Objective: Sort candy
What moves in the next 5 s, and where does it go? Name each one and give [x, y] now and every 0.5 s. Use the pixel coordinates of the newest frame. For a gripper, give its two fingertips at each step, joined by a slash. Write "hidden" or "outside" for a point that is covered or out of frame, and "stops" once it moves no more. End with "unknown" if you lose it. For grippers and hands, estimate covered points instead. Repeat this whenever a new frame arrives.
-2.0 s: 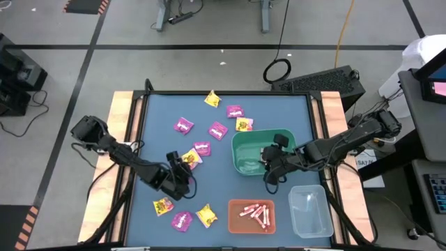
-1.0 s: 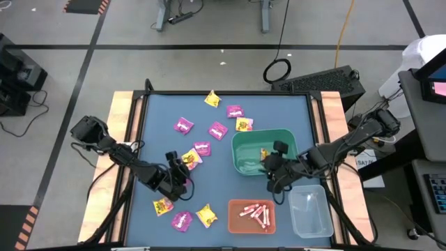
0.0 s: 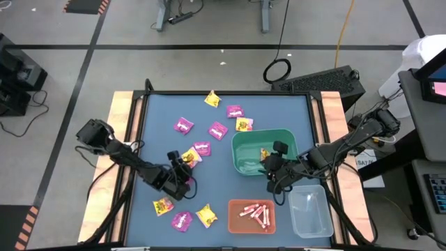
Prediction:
yellow candy packet: [191, 158] [190, 155] [195, 161] [199, 166] [197, 165] [203, 172] [208, 174] [217, 169] [229, 164] [247, 159] [256, 159]
robot's left gripper: [191, 161]/[193, 168] [192, 165]/[192, 165] [200, 165]/[200, 165] [200, 167]/[200, 167] [201, 171]/[201, 171] [201, 171]/[201, 171] [202, 174]/[202, 174] [204, 172]/[204, 175] [201, 177]/[201, 187] [192, 183]/[193, 193] [183, 192]/[183, 201]
robot's right gripper: [259, 170]/[260, 163] [258, 172]/[259, 164] [244, 181]/[244, 173] [219, 182]/[220, 175] [205, 178]/[208, 167] [205, 179]/[207, 168] [205, 175]/[206, 170] [207, 172]/[207, 170] [231, 163]/[232, 161] [249, 155]/[249, 153] [260, 153]/[260, 152]

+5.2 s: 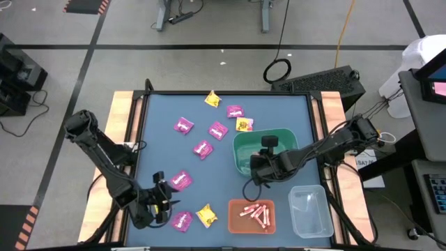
yellow candy packet: [256, 160] [247, 158] stops
yellow candy packet: [163, 206] [163, 206] [163, 205] [162, 204] [164, 205] [173, 207] [190, 200] [199, 192] [203, 190] [208, 182] [214, 173]
robot's left gripper: [178, 192]/[179, 201] [168, 193]/[169, 201] [165, 199]/[166, 208] [163, 197]/[163, 206] [164, 200]/[164, 204] [172, 205]/[172, 206] [192, 203]/[192, 203] [201, 192]/[201, 193] [202, 191]/[202, 192] [201, 182]/[202, 195] [197, 183]/[198, 199]
robot's right gripper: [259, 154]/[259, 152] [260, 155]/[260, 149] [260, 168]/[261, 160] [259, 179]/[260, 171] [255, 180]/[256, 172] [230, 204]/[229, 195] [207, 211]/[206, 204] [203, 204]/[203, 192] [202, 194]/[202, 189] [204, 189]/[204, 185] [211, 179]/[211, 177]

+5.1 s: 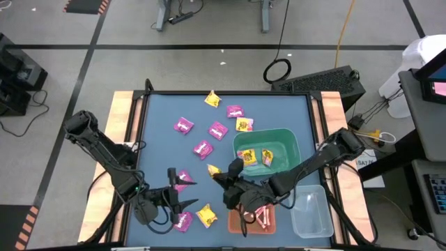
yellow candy packet: [215, 172] [242, 158] [265, 149] [266, 153] hidden hidden hidden [259, 158] stops
yellow candy packet: [206, 215] [206, 215] [206, 215] [206, 215] [207, 215] [209, 212] [213, 204] [216, 195] [215, 177] [215, 177] [218, 169]
robot's left gripper: [197, 184]/[198, 200] [203, 195]/[203, 209] [205, 200]/[206, 214] [205, 205]/[204, 220] [206, 205]/[205, 218] [206, 205]/[205, 217] [211, 211]/[211, 213] [214, 193]/[214, 194] [214, 173]/[213, 174] [214, 174]/[214, 174] [216, 167]/[217, 169]
robot's right gripper: [214, 176]/[214, 174] [239, 162]/[239, 161] [263, 148]/[263, 147] [262, 153]/[262, 152] [260, 155]/[261, 152] [255, 159]/[256, 154] [256, 170]/[257, 164] [253, 170]/[255, 164] stops

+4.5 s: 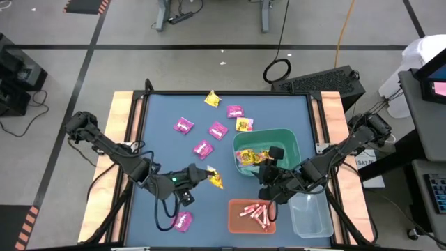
yellow candy packet: [215, 177] [218, 169] [218, 168] [220, 166] [220, 167] [221, 164] [223, 161] [231, 153] [254, 149] [264, 153] [265, 160]
robot's left gripper: [214, 174]/[214, 174] [216, 167]/[217, 169] [216, 168]/[217, 169] [217, 163]/[217, 165] [219, 165]/[219, 167] [219, 164]/[220, 166] [219, 161]/[220, 169] [213, 157]/[217, 170] [217, 131]/[221, 143] [213, 99]/[218, 109] [206, 91]/[213, 98]
robot's right gripper: [252, 170]/[253, 164] [250, 169]/[252, 163] [250, 170]/[252, 164] [233, 180]/[237, 170] [222, 181]/[226, 166] [222, 169]/[226, 162] [225, 164]/[226, 162] [236, 153]/[237, 152] [263, 150]/[263, 148] [269, 153]/[270, 152] [266, 159]/[268, 153]

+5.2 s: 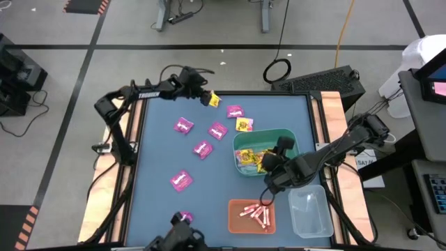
robot's left gripper: [203, 90]/[210, 95] [205, 93]/[213, 100] [206, 96]/[212, 102] [209, 100]/[213, 104] [211, 103]/[212, 103] [209, 99]/[210, 100] [208, 91]/[215, 98] [210, 96]/[215, 104] [211, 99]/[214, 105] [214, 104]/[214, 104] [213, 105]/[213, 105]
robot's right gripper: [266, 156]/[268, 150] [263, 156]/[266, 150] [262, 157]/[265, 150] [261, 157]/[264, 151] [261, 158]/[264, 151] [260, 162]/[263, 155] [259, 163]/[262, 156] stops

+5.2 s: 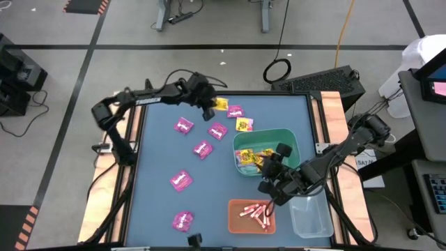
yellow candy packet: [220, 104] [230, 129] [230, 150] [228, 163] [227, 166] [229, 165] [231, 162] [236, 178] [237, 178] stops
robot's left gripper: [216, 105]/[216, 105] [225, 129]/[225, 129] [226, 149]/[226, 149] [222, 164]/[222, 164] [222, 166]/[222, 167] [222, 163]/[222, 168] [214, 160]/[216, 173] [210, 161]/[212, 173] [209, 164]/[211, 176] [209, 165]/[211, 177] [205, 166]/[208, 177]
robot's right gripper: [256, 163]/[260, 156] [246, 159]/[251, 151] [239, 161]/[246, 150] [228, 174]/[232, 160] [228, 172]/[231, 164] [229, 169]/[230, 166] [233, 166]/[234, 164] [239, 177]/[239, 175] stops

